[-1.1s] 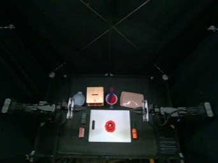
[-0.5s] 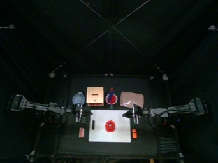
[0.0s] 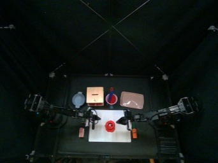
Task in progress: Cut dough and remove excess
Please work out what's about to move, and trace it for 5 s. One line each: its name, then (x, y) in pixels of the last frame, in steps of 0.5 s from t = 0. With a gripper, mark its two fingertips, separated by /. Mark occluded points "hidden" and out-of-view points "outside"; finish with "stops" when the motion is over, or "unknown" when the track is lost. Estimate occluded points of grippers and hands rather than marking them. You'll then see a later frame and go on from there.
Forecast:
round red dough cutter: (110, 125) (110, 125) (110, 125) (110, 125) (110, 125) (110, 125) (111, 125) (111, 124) (110, 119) (111, 117) (113, 115)
left gripper: (101, 119)/(101, 119) (105, 124)/(105, 122) (106, 125)/(106, 123) stops
right gripper: (116, 123)/(116, 122) (114, 126)/(114, 123) (112, 127)/(112, 122) (110, 127)/(110, 123) (109, 126)/(109, 124) (109, 126)/(109, 124) (109, 125)/(109, 124) (109, 125)/(109, 123) (109, 121)/(109, 119) (111, 119)/(111, 117) (112, 118)/(112, 116)

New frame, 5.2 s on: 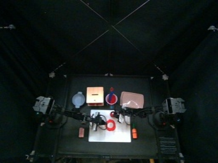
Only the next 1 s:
left gripper: (107, 124)/(107, 123) (104, 122)/(104, 121) (102, 121)/(102, 120)

